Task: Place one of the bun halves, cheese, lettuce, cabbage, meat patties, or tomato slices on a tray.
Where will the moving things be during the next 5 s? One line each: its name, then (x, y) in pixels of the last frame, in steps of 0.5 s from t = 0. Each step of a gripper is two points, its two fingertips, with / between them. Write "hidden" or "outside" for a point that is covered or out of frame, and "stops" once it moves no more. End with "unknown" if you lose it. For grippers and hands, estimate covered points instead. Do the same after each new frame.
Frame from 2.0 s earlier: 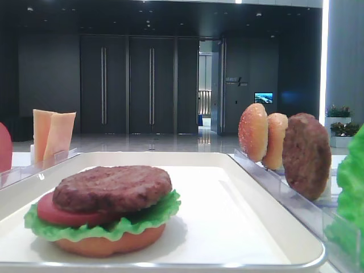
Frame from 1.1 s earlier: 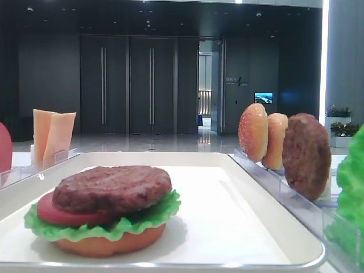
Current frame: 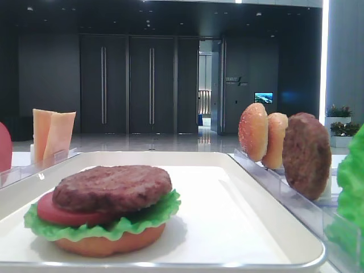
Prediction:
robot's left gripper: outside outside outside outside/(10, 72) (12, 85)/(54, 87) (39, 102)/(82, 102) (51, 107)/(92, 105) (61, 117)/(99, 115) (54, 132)/(93, 133) (49, 134)/(78, 136) (60, 135)/(63, 135)

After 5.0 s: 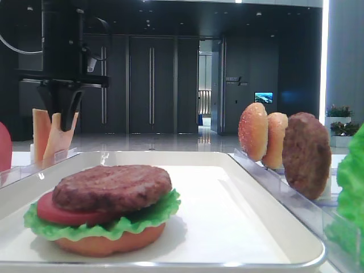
orange cheese slice: (59, 139) (60, 135) (66, 97) (71, 59) (80, 30) (100, 29) (101, 44) (107, 67) (111, 97) (113, 124) (114, 143)
robot's left gripper: (59, 135)/(65, 135) (63, 131)/(65, 131) (70, 109)/(72, 109) (68, 64)/(70, 64) (79, 17)/(81, 16) (97, 13)/(99, 11) (91, 35)/(93, 32) (91, 55)/(93, 51) (98, 80)/(99, 75) (98, 118)/(100, 114) (99, 141)/(100, 137)

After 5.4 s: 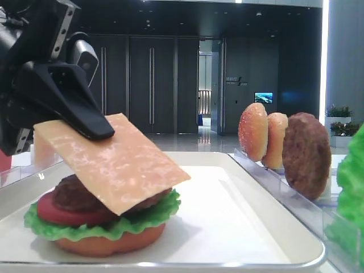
orange cheese slice: (114, 160) (112, 163) (110, 167) (112, 163) (111, 166) (111, 170) stops
robot's left gripper: (100, 153)/(101, 149) (99, 157)/(101, 153) (92, 168)/(94, 165) (97, 167)/(102, 159) (90, 178)/(109, 149) (82, 158)/(104, 126) (39, 132)/(63, 107) outside/(34, 87) outside/(2, 93) outside outside

